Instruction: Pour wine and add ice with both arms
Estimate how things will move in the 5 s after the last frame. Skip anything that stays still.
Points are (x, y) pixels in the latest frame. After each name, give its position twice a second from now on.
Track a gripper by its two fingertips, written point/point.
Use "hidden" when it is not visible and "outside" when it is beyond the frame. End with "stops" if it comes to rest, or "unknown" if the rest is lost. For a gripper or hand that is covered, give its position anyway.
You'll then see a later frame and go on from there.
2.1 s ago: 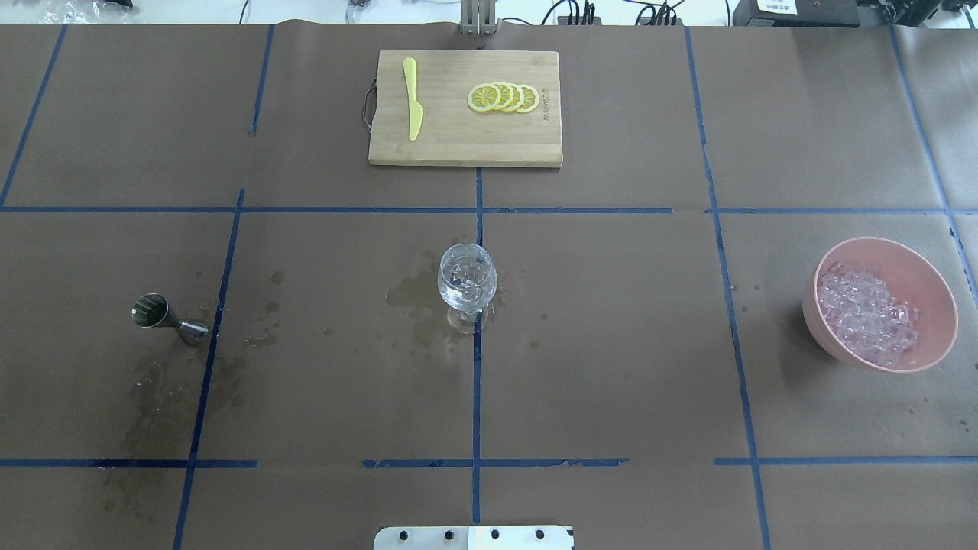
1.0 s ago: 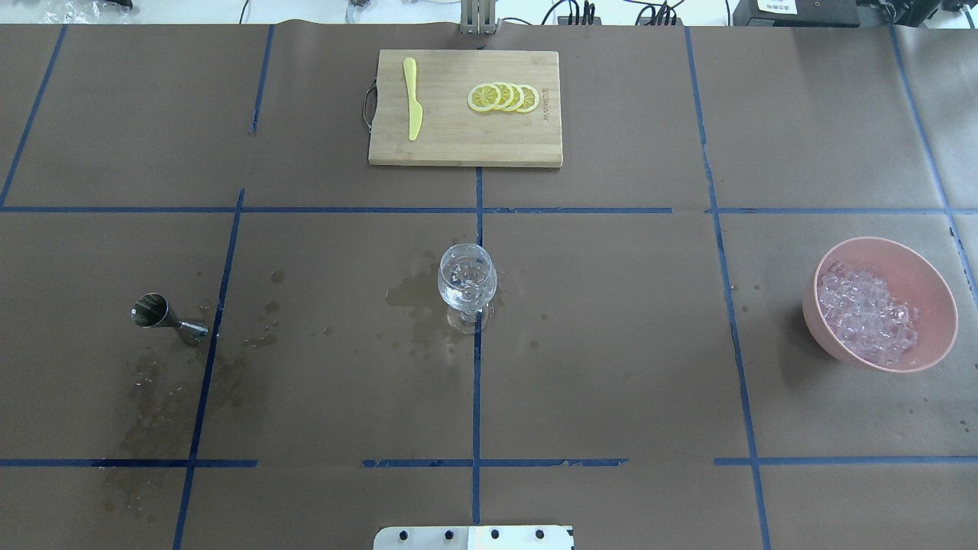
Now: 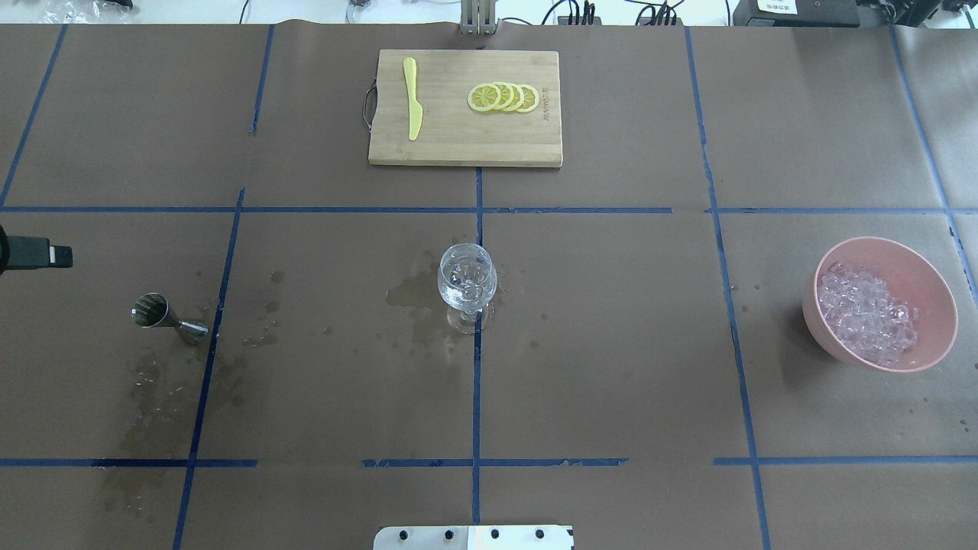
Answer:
robot's left gripper: (1, 262)/(70, 257) (35, 310)/(104, 305) (86, 365)/(152, 354) (91, 370)/(158, 358) (111, 364)/(176, 353) (136, 347)/(198, 339) (154, 340)/(215, 333) (147, 329)/(206, 322) (140, 317)/(195, 309) (154, 314)/(200, 307) (164, 310)/(199, 305)
robot's right gripper: outside outside outside outside outside outside (965, 190)/outside (930, 196)/outside (923, 199)/outside stops

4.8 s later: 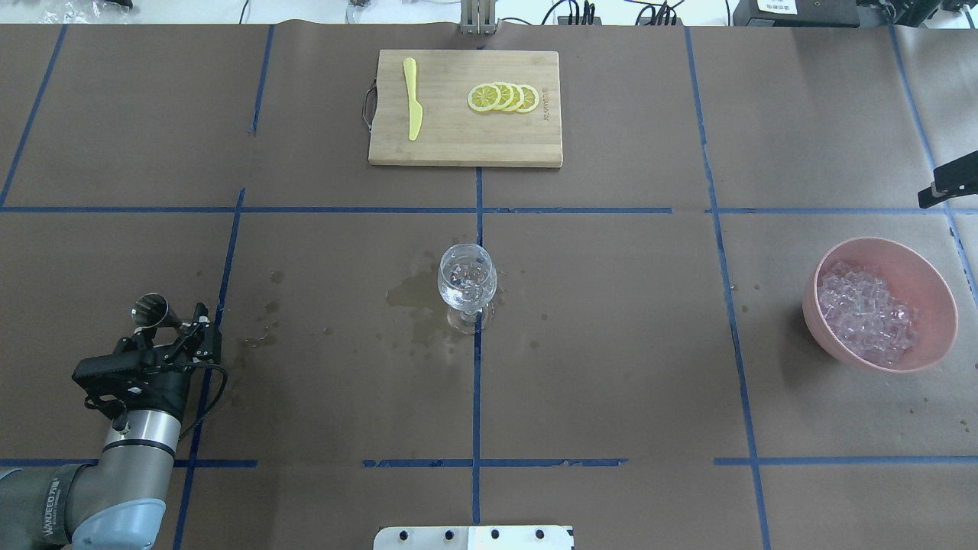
steel jigger: (167, 318) (166, 316) (163, 304) (158, 278) (159, 244) (208, 218) (276, 207) (330, 208) (358, 217) (386, 227) (400, 233)
robot's left gripper: (161, 313)/(204, 306) (167, 307)/(188, 304) (173, 299)/(187, 296) (172, 269)/(186, 267) (169, 235)/(184, 233) (212, 210)/(228, 210) (303, 198)/(320, 201) (349, 209)/(365, 214) (375, 215)/(390, 223) (392, 218)/(405, 228) (386, 211)/(397, 222)
robot's right gripper: (923, 202)/outside (922, 202)/outside (922, 206)/outside (906, 220)/(968, 228) (886, 247)/(948, 252) (880, 258)/(941, 261) (868, 259)/(929, 263) stops

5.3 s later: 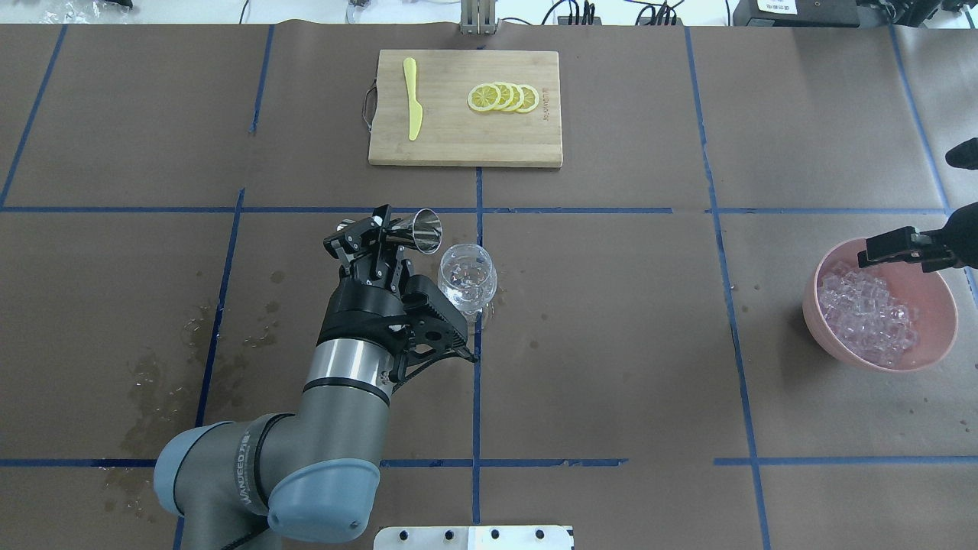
steel jigger: (397, 234) (395, 240) (397, 240) (396, 237) (399, 235) (403, 233) (399, 228) (362, 230) (325, 232) (300, 234) (300, 246)
robot's left gripper: (384, 211)/(394, 222) (390, 217)/(397, 228) (392, 215)/(397, 226) (392, 210)/(395, 221) (394, 209)/(396, 220) (400, 207)/(401, 218) (395, 200)/(398, 211) (367, 200)/(372, 211) (317, 205)/(325, 215) (293, 205)/(304, 215) (301, 223)/(315, 232)

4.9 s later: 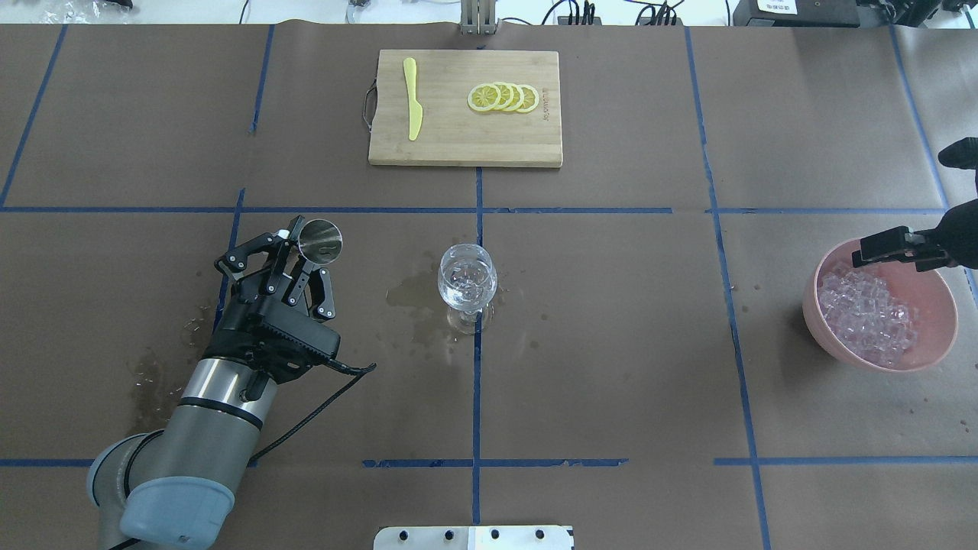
steel jigger: (303, 246) (286, 247) (259, 235) (190, 222) (156, 222) (157, 224) (158, 227) (157, 231) (152, 249) (152, 269) (154, 278)
clear ice cube: (865, 298) (865, 298) (865, 298) (865, 298) (865, 298) (866, 297) (867, 296) (868, 292) (869, 277) (867, 266) (865, 259)
robot's left gripper: (301, 222)/(315, 231) (295, 232)/(311, 239) (246, 217)/(261, 223) (182, 213)/(197, 219) (169, 213)/(185, 218) (169, 213)/(185, 218) (171, 214)/(186, 219) (171, 223)/(186, 227) (163, 241)/(176, 242) (160, 258)/(173, 258) (173, 268)/(185, 268)
robot's right gripper: (856, 261)/(915, 264) (855, 262)/(915, 265) (855, 271)/(915, 273) (838, 297)/(898, 294) (839, 308)/(889, 303) (846, 310)/(882, 306) (859, 310)/(876, 308) (870, 291)/(887, 289) (867, 277)/(884, 274) (865, 266)/(882, 264) (866, 254)/(883, 252)

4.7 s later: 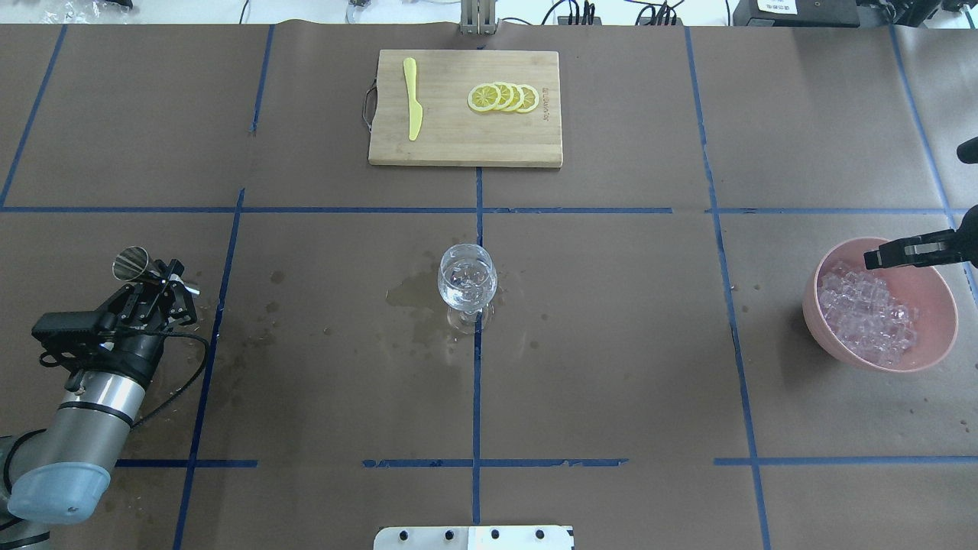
steel jigger: (151, 275) (155, 279) (159, 283) (166, 287) (175, 293) stops
clear ice cube: (866, 263) (865, 257) (863, 250) (855, 239) (820, 214) (799, 211) (784, 211) (765, 210) (715, 200) (663, 187) (593, 200)
robot's left gripper: (165, 263)/(178, 263) (173, 270)/(186, 270) (174, 273)/(186, 272) (175, 276)/(191, 276) (176, 277)/(196, 277) (164, 280)/(207, 280) (159, 293)/(216, 296) (143, 312)/(199, 318) (147, 345)/(202, 353) (124, 372)/(180, 382) (105, 415)/(163, 428)
robot's right gripper: (867, 262)/(883, 260) (865, 251)/(882, 249) (863, 248)/(880, 246) (849, 235)/(865, 234) (818, 212)/(834, 213) (792, 212)/(808, 213) (775, 212)/(791, 213) (757, 209)/(773, 210) (714, 201)/(729, 203) (665, 184)/(681, 186) (594, 200)/(612, 201)

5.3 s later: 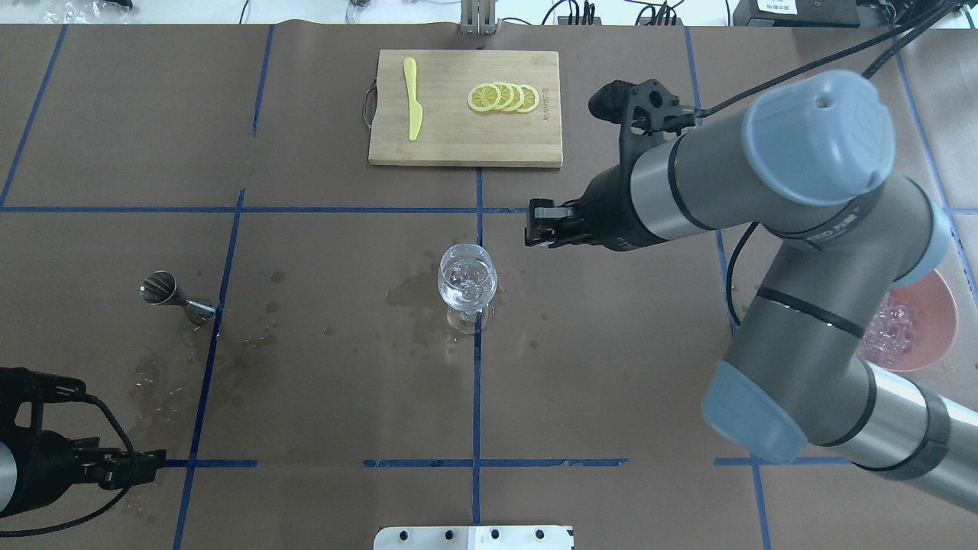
clear ice cube: (529, 235) (466, 251) (453, 257) (446, 263) (465, 281) stops
robot's left gripper: (100, 442)/(162, 455) (103, 449)/(171, 459) (104, 440)/(172, 448) (102, 442)/(172, 448) (137, 393)/(212, 397) (123, 255)/(206, 270) (61, 107)/(142, 134) outside/(16, 56) outside outside outside
robot's right gripper: (529, 235)/(548, 237) (471, 252)/(490, 254) (460, 262)/(479, 263) (451, 262)/(491, 264) (450, 263)/(519, 267) (529, 216)/(598, 221) (664, 183)/(730, 177) (783, 169)/(849, 150) (910, 175)/(974, 152) outside outside

